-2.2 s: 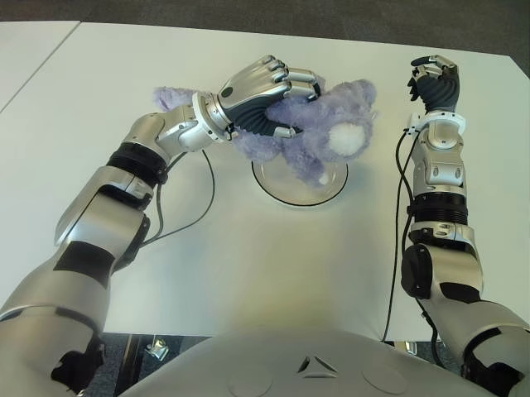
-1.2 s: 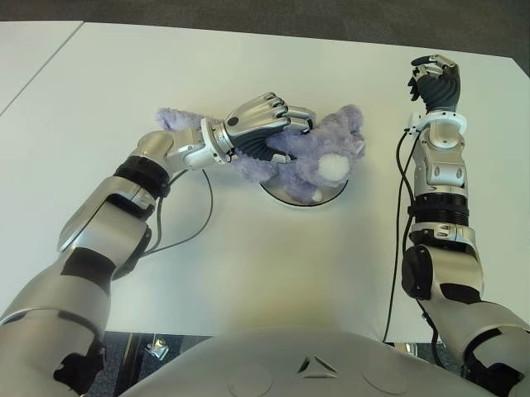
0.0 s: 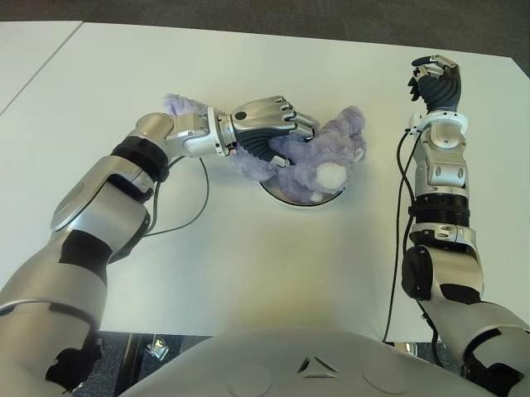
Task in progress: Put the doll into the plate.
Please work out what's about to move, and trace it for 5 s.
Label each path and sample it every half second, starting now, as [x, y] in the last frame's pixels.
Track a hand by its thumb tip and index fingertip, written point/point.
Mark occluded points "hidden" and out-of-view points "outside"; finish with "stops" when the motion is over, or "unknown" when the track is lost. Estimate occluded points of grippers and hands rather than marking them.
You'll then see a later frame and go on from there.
hand on the left: [293, 164]/[311, 139] [297, 164]/[308, 142] [299, 160]/[304, 143] [298, 156]/[302, 139] [296, 150]/[302, 131] [290, 141]/[302, 116] [284, 128]/[302, 92] [278, 115]/[302, 69] [271, 98]/[296, 46] [260, 67]/[267, 22] [243, 27]/[224, 0]
hand on the right: [417, 70]/[412, 64] [418, 70]/[412, 63] [418, 71]/[412, 64] [418, 71]/[412, 65] [418, 72]/[412, 65] [417, 72]/[411, 66] [416, 74]/[410, 67] [415, 75]/[409, 69] [413, 76]/[408, 70] stops

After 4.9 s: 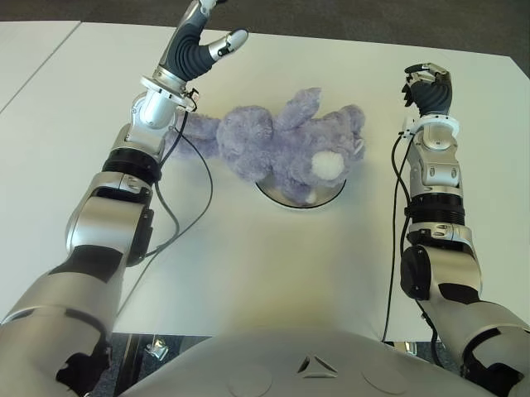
hand on the left: [247, 32]/[228, 0] [230, 5]/[207, 0] outside [222, 0]/[205, 0] [198, 22]/[208, 24] [182, 57]/[200, 60] [184, 68]/[201, 71] [176, 79]/[193, 85] [171, 92]/[188, 99] [173, 99]/[189, 106] [181, 105]/[195, 113]
hand on the right: [411, 77]/[404, 71] [409, 78]/[403, 73] [407, 81]/[401, 75] [408, 79]/[402, 74] [413, 79]/[407, 73] [418, 84]/[412, 77] [417, 96]/[412, 88] [418, 110]/[413, 103] [416, 121]/[412, 113] [410, 132]/[406, 123] [399, 147]/[394, 138]

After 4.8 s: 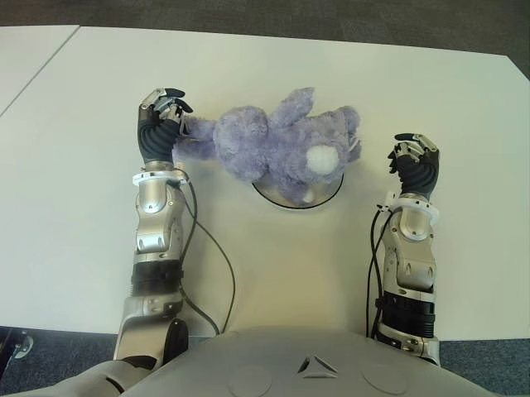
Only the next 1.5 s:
hand on the left: [178, 104]/[192, 112] [186, 106]/[200, 114] [189, 109]/[204, 117] [191, 112]/[205, 120]

